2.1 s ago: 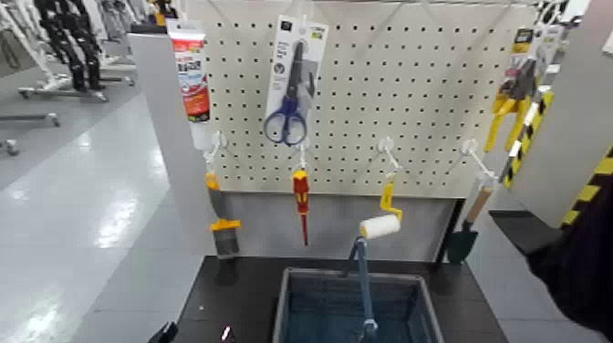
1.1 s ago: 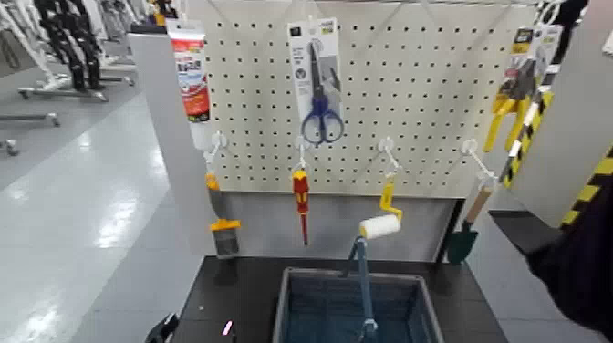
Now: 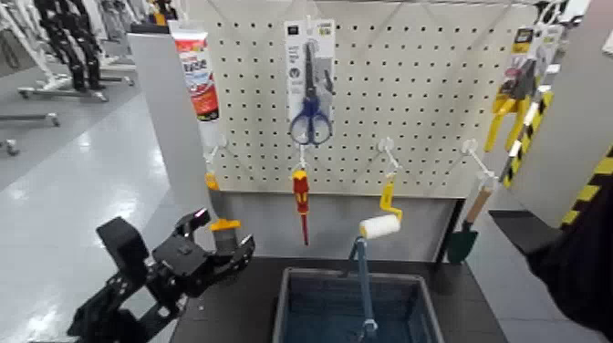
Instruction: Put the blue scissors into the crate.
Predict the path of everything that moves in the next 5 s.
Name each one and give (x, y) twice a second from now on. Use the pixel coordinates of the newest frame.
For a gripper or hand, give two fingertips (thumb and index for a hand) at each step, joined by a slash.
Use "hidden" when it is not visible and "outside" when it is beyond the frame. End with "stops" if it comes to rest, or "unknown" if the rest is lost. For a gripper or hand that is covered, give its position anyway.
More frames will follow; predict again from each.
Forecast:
packaged blue scissors: (310, 82) (314, 81) (309, 81) (303, 81) (299, 81) (295, 81) (318, 80) (309, 78) (306, 74) (304, 66) (305, 45)
robot's left gripper: (209, 216)/(252, 242) (224, 178)/(263, 209) (237, 147)/(272, 180) (253, 121)/(289, 157) (259, 100)/(294, 136) (272, 90)/(302, 124) (286, 80)/(307, 103) (309, 83)/(314, 88) (311, 82)/(312, 83) (308, 72)/(309, 73) (310, 45)/(311, 46)

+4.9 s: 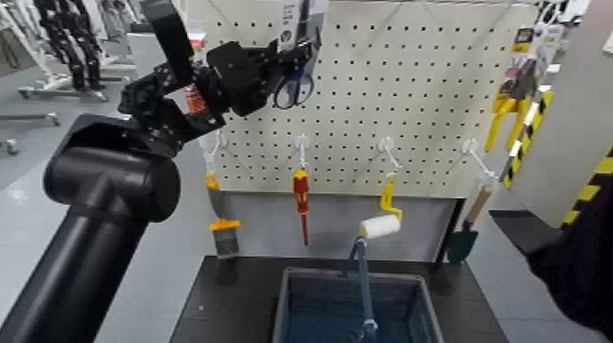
packaged blue scissors: (300, 42) (324, 57) (341, 109) (340, 165) (330, 203) (327, 231) (324, 260) (328, 286) (336, 311) (345, 336) (347, 341)
robot's left gripper: (306, 46)/(308, 47) (332, 67)/(333, 68) (350, 116)/(351, 117) (348, 169)/(349, 170) (335, 207)/(336, 208) (328, 238)/(329, 239) (328, 266)/(328, 267) (330, 277)/(333, 281) (316, 269)/(333, 289) (297, 250)/(324, 280) (245, 257)/(285, 285)

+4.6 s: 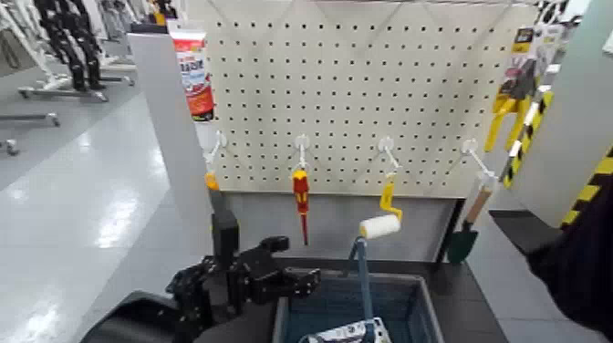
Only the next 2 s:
human hand: outside outside outside (381, 299)/(376, 306) (352, 329)/(347, 321)
robot's left gripper: (289, 245)/(319, 276) (234, 266)/(277, 293) (201, 307)/(249, 327) (186, 310)/(239, 326) (166, 318)/(226, 330)

